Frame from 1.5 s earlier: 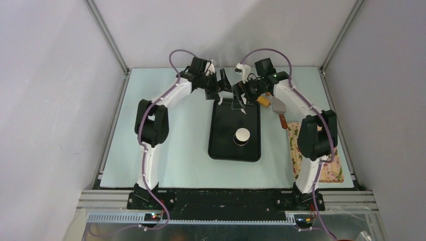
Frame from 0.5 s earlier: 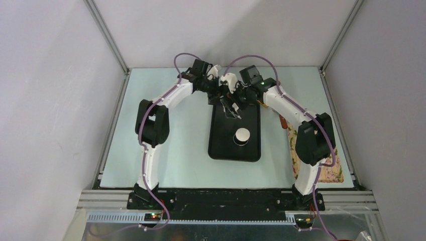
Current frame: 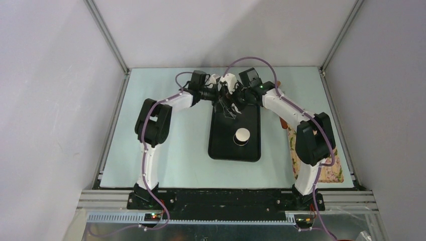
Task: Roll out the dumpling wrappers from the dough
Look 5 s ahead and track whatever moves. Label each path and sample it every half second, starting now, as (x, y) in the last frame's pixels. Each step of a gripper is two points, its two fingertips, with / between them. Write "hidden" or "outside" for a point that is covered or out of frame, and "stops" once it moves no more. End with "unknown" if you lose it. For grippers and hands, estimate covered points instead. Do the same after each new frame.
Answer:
white dough scrap strip: (224, 105) (223, 106) (222, 108) (220, 110) (218, 113) stops
metal scraper with red-brown handle: (280, 112) (280, 112) (280, 112) (280, 112) (280, 112) (281, 112) (281, 113) (282, 113) (280, 119) (277, 126) (274, 133)
robot's left gripper: (233, 110)/(240, 99) (235, 107)/(238, 94) (232, 103)/(234, 90) (225, 96)/(226, 83) (222, 96)/(226, 84) (197, 90)/(211, 89) (186, 97)/(202, 98) (185, 98)/(201, 99) (184, 97)/(200, 100) (200, 107)/(215, 115) (212, 119)/(226, 129)
robot's right gripper: (224, 115)/(234, 103) (221, 113)/(230, 100) (220, 115)/(228, 101) (223, 132)/(229, 119) (234, 114)/(242, 103) (270, 109)/(286, 102) (278, 126)/(290, 122) (284, 124)/(287, 123) (307, 114)/(311, 112) (292, 134)/(294, 131) (294, 141)/(295, 137)

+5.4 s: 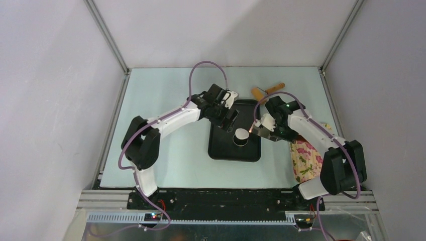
metal scraper with red-brown handle: (275, 134) (275, 135) (275, 140) (273, 141) (271, 140) (269, 139) (268, 137) (268, 137) (268, 139) (268, 142) (268, 143)
robot's right gripper: (294, 142)/(296, 138) (292, 143)/(293, 139) (286, 148)/(288, 145) (281, 150)/(283, 146) (279, 149)/(281, 145) (277, 150)/(279, 147) (277, 150)/(279, 147) (277, 149)/(279, 146) (278, 150)/(281, 147) (277, 153)/(279, 150) (277, 154)/(279, 151)

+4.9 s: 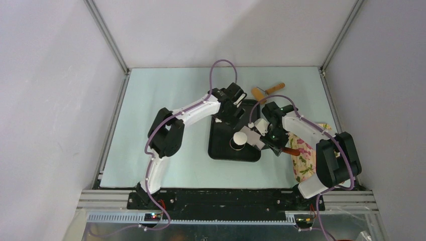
robot's left gripper: (217, 118)/(232, 127) (213, 127)/(228, 137) (210, 137)/(224, 147) (216, 140)/(230, 150) (216, 140)/(230, 151) (217, 138)/(231, 150) (215, 135)/(229, 146) (215, 131)/(230, 142) (210, 139)/(222, 151) (225, 137)/(224, 152) (230, 146)/(226, 155)

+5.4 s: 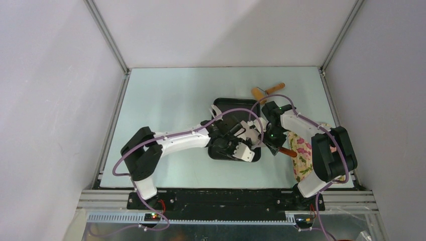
robot's left gripper: (233, 146)/(229, 152) (232, 148)/(231, 152) (233, 149)/(233, 149) (235, 147)/(235, 147) (234, 147)/(234, 147) (233, 147)/(233, 147) (235, 144)/(235, 144) (233, 147)/(233, 147) (234, 146)/(234, 146) (233, 145)/(233, 145) (232, 143)/(232, 143)

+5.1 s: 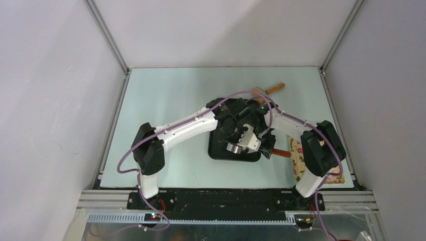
metal ring cutter: (234, 148) (234, 148) (228, 148) (230, 148) (231, 148) (232, 148) (232, 148) (230, 148) (229, 147) (233, 135) (232, 129)
metal scraper with red-brown handle: (258, 147) (258, 146) (260, 143) (261, 138) (266, 133) (275, 129) (279, 128) (283, 127) (284, 128) (280, 130) (270, 133)
robot's left gripper: (232, 143)/(232, 143) (231, 144)/(231, 144) (231, 146)/(231, 146) (230, 148)/(230, 148) (228, 142)/(227, 144) (231, 136)/(231, 139) (231, 138)/(230, 141) (230, 139)/(230, 142) (229, 143)/(229, 143) (234, 127)/(234, 127) (231, 122)/(231, 122)
robot's right gripper: (268, 157)/(269, 154) (268, 155)/(270, 152) (270, 151)/(272, 148) (272, 148)/(273, 144) (278, 142)/(280, 139) (283, 139)/(286, 136) (288, 138)/(290, 135) (289, 137)/(292, 134) (291, 138)/(294, 135) (286, 140)/(288, 137) (277, 142)/(280, 139)

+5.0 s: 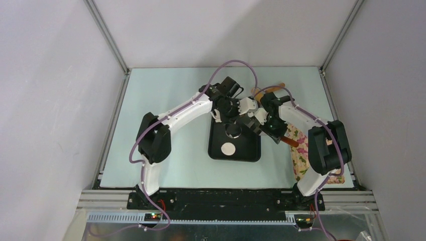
round white dough wrapper: (228, 148) (228, 148) (228, 148) (226, 149) (224, 150) (223, 150) (218, 149) (213, 145) (213, 143) (213, 146) (212, 147)
metal ring cutter: (233, 130) (227, 117) (228, 112) (228, 111) (228, 111) (228, 111) (228, 111) hidden hidden hidden hidden
metal scraper with red-brown handle: (270, 132) (273, 135) (271, 141) (266, 142) (262, 142) (258, 142) (254, 143) (248, 139) (246, 136) (246, 142) (244, 144)
robot's left gripper: (233, 123)/(233, 123) (219, 93)/(229, 105) (204, 112)/(215, 124) (198, 119)/(207, 133) (196, 120)/(206, 134) (196, 119)/(207, 131) (197, 120)/(208, 132) stops
robot's right gripper: (277, 142)/(280, 139) (287, 145)/(289, 141) (292, 143)/(292, 139) (289, 137)/(288, 134) (278, 135)/(277, 131) (279, 135)/(278, 131) (274, 136)/(272, 132) (267, 137)/(266, 134) (265, 133)/(264, 129) (263, 141)/(263, 138) (257, 143)/(256, 139)

